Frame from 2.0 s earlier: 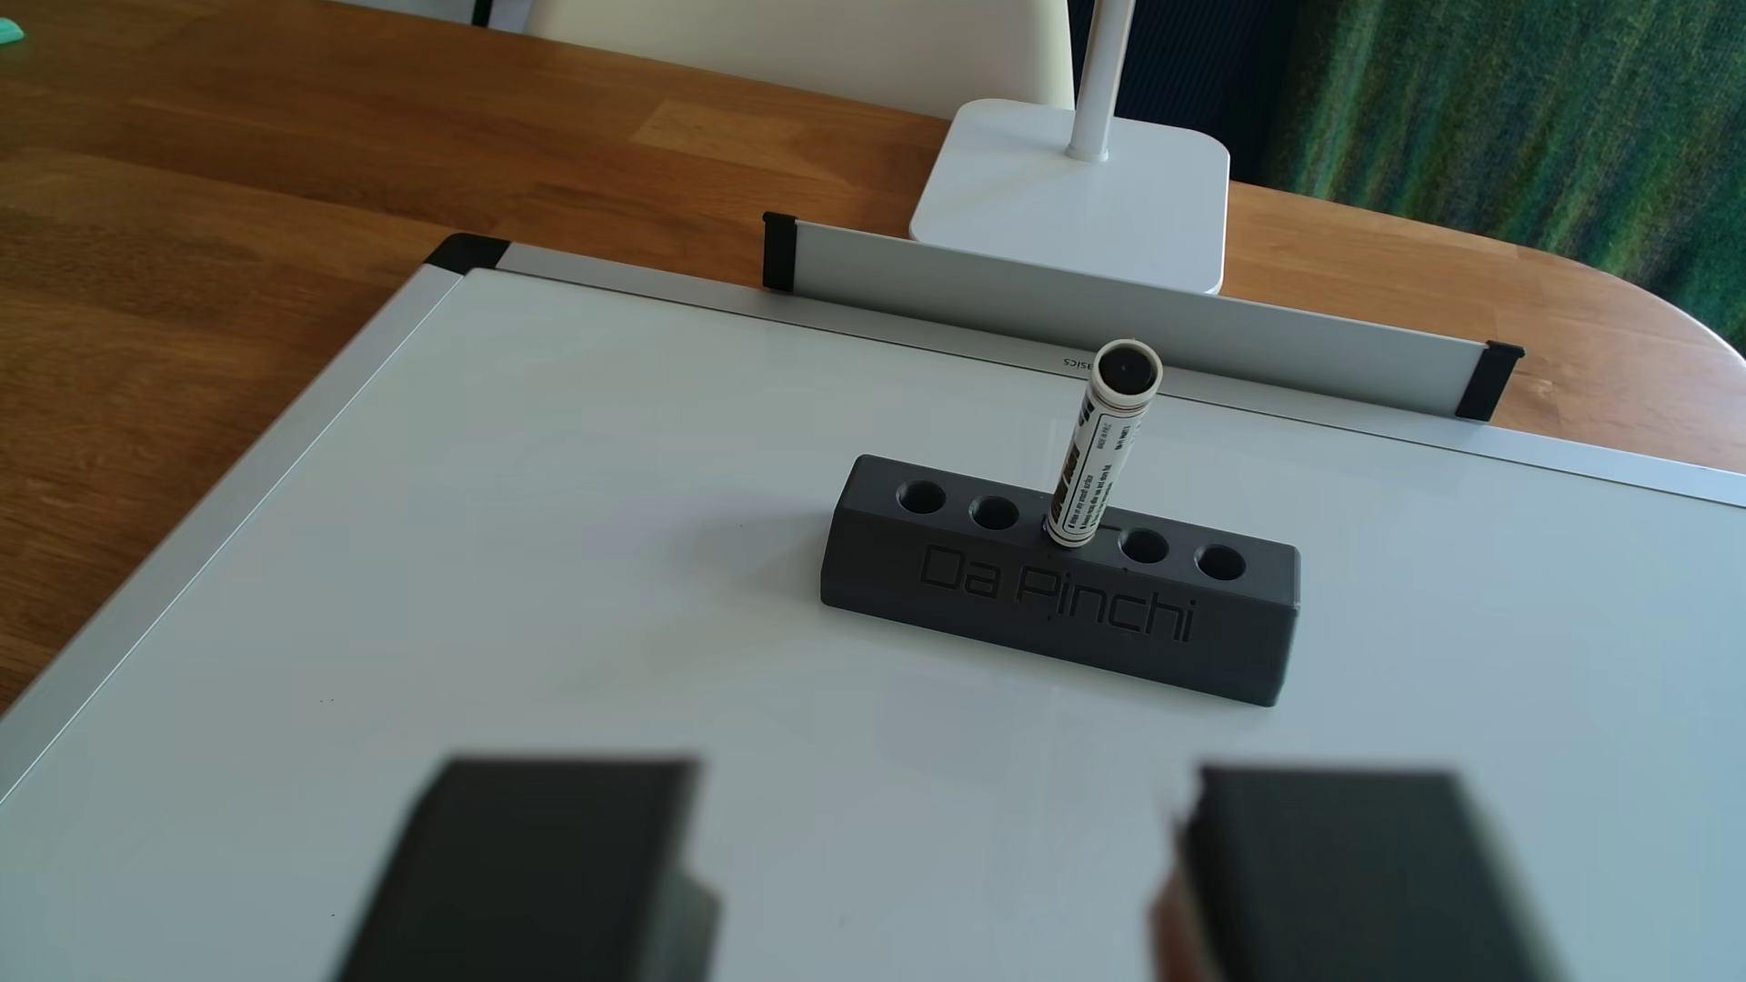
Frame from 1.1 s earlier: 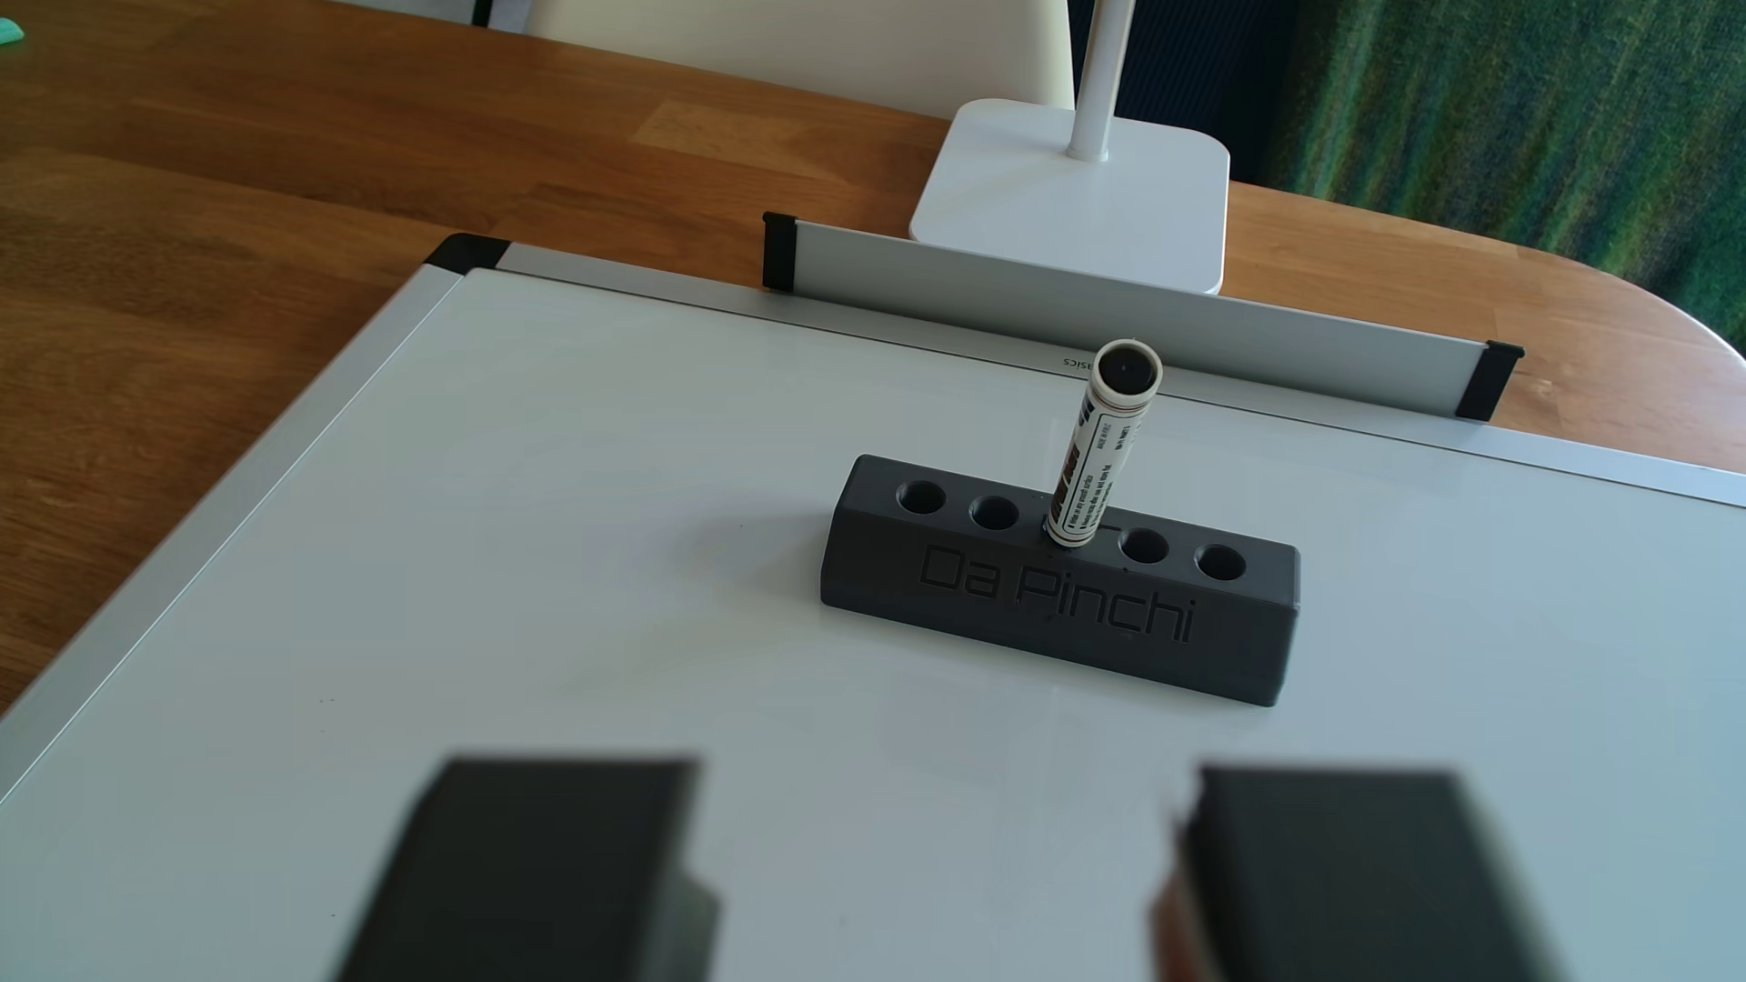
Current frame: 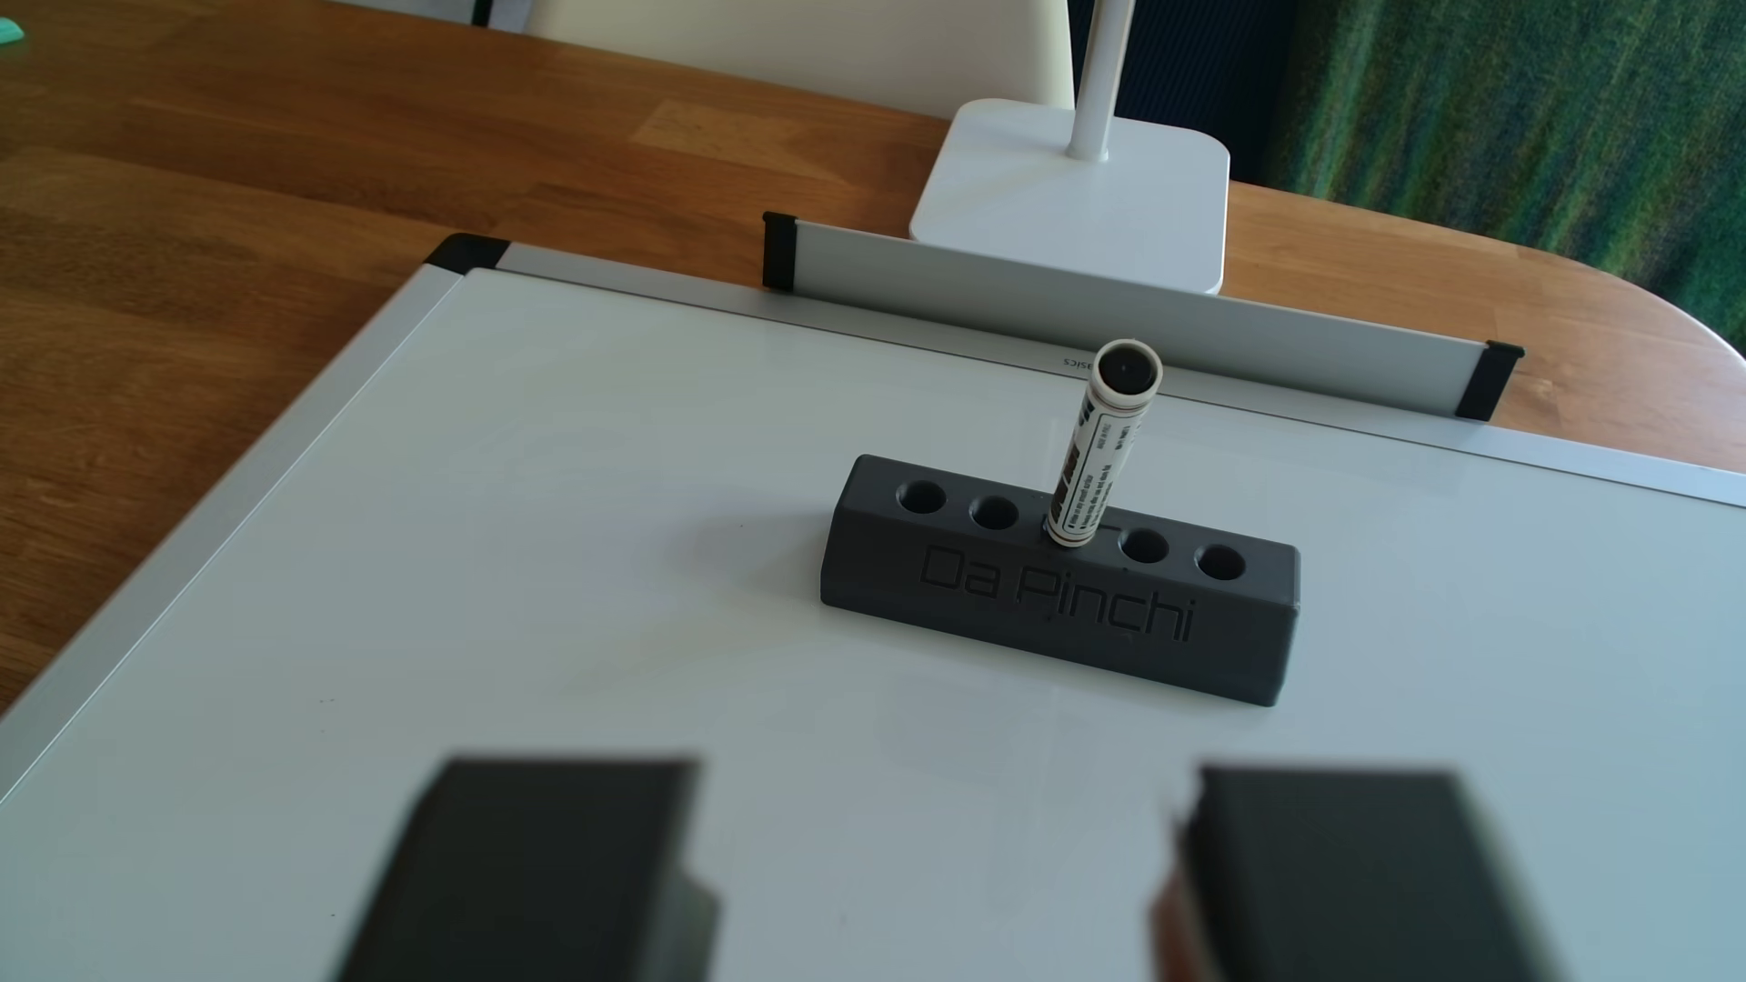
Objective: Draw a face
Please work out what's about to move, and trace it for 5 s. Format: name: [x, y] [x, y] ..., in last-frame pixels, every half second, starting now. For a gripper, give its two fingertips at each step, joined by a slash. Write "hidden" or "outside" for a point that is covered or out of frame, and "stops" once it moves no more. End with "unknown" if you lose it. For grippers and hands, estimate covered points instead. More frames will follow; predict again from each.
whiteboard marker: [1099, 447] [1100, 448] [1101, 449] [1089, 492] [1017, 722] [928, 960] [888, 919] [909, 875] [930, 831] [943, 777] [920, 717]

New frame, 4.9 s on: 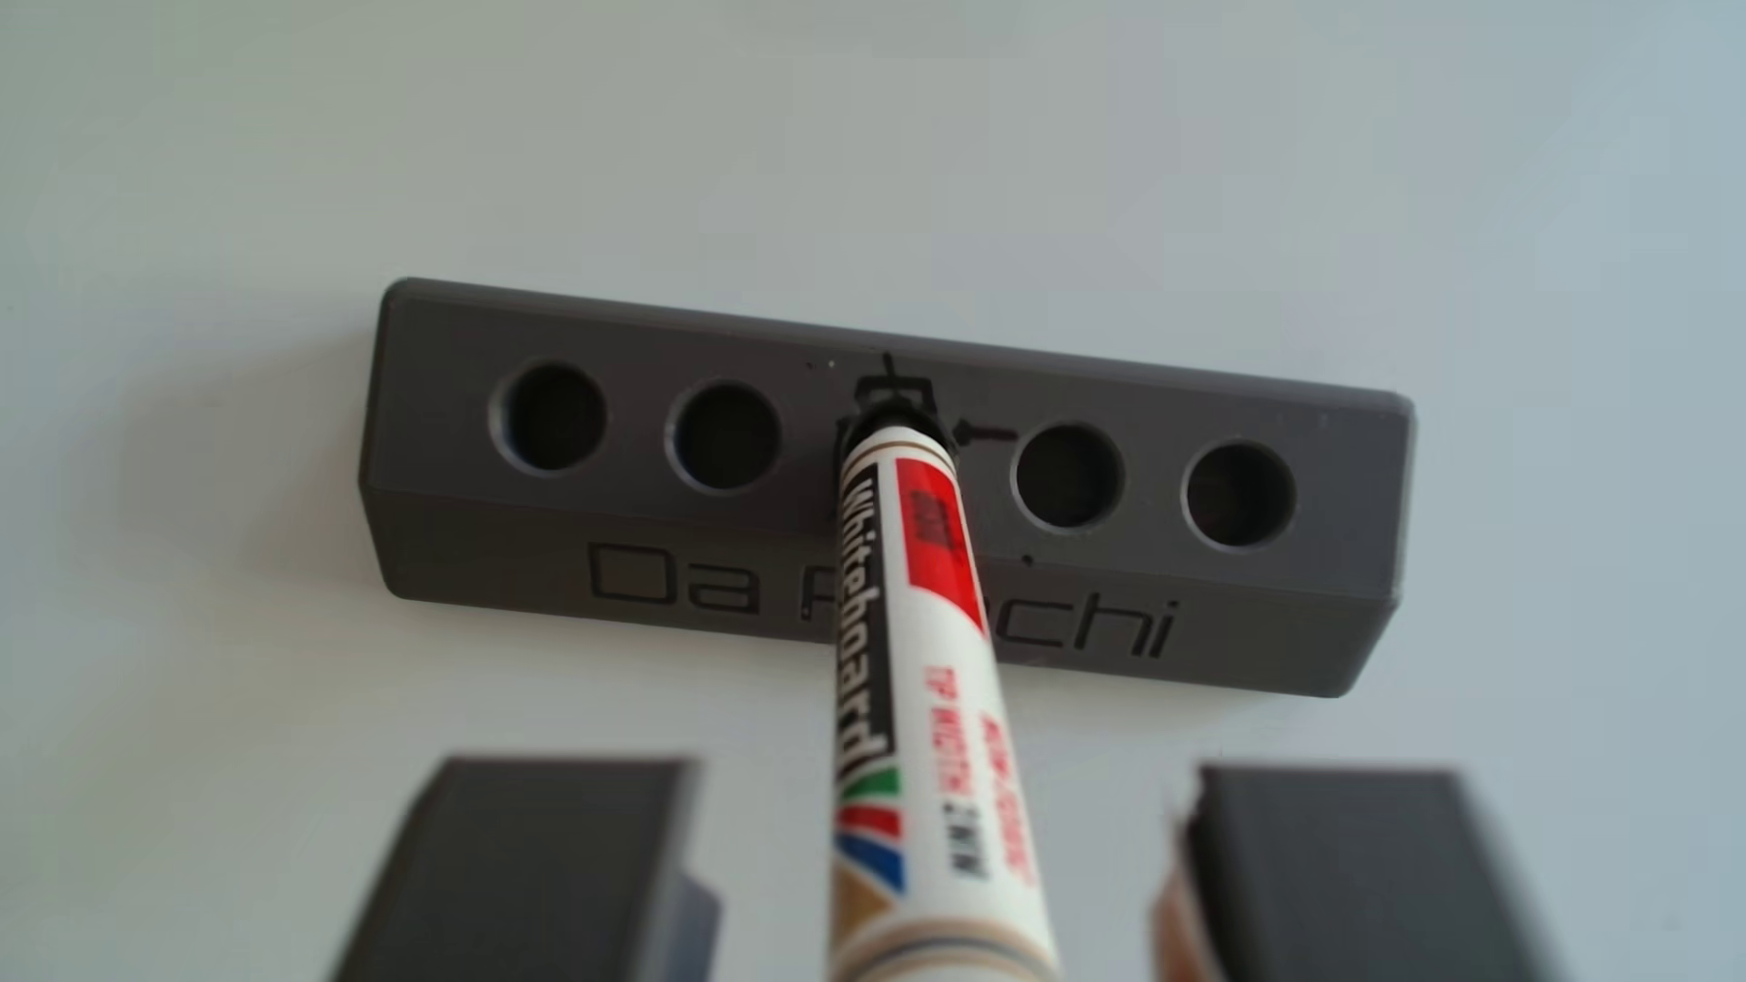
whiteboard marker: [927, 723] [892, 696] [884, 659] [876, 622] [862, 636] [848, 649] [841, 659] [837, 667] [836, 671] [837, 671] [842, 657]

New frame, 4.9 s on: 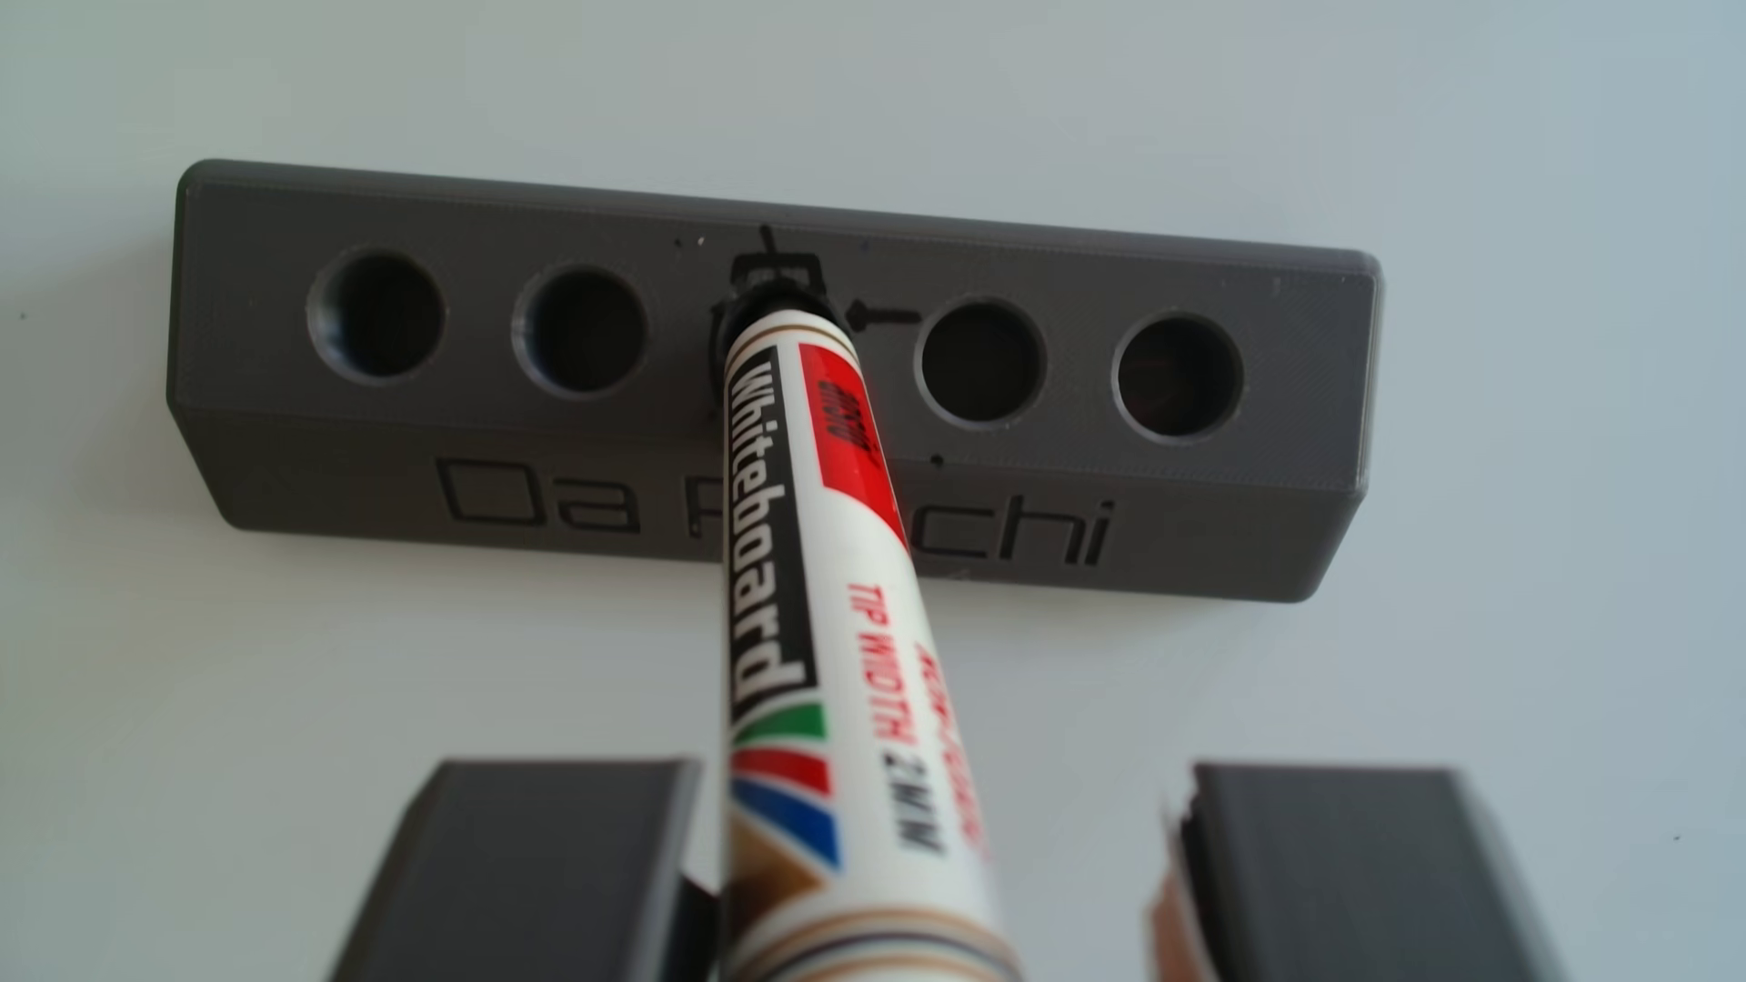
whiteboard marker: [835, 660] [872, 644] [891, 633] [884, 633] [910, 633] [926, 633] [929, 634] [930, 637] [933, 625] stops
black two-finger gripper: [693, 764]/[1198, 769] [721, 764]/[1171, 769] [740, 764]/[1153, 769] [756, 764]/[1137, 769] [784, 764]/[1108, 768] [797, 764]/[1094, 767] stops

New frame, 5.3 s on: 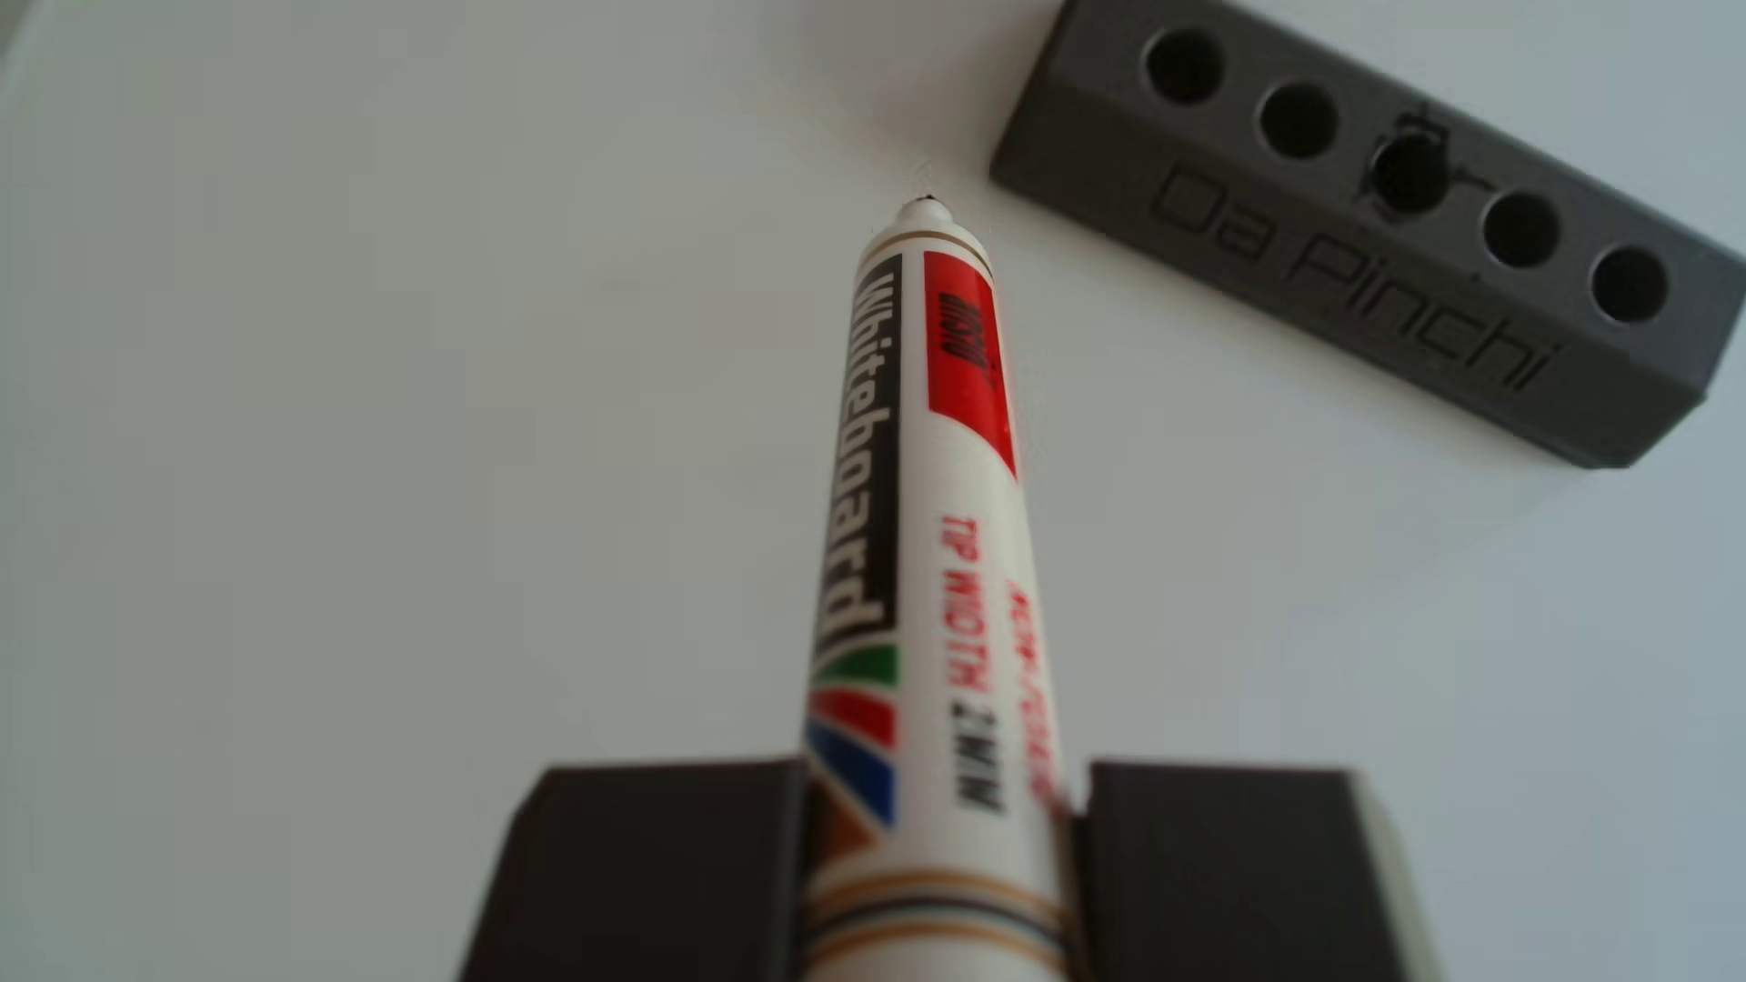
whiteboard marker: [936, 622] [936, 622] [936, 622] [936, 622] [936, 622] [937, 620] [946, 609] [953, 591] [943, 604] stops

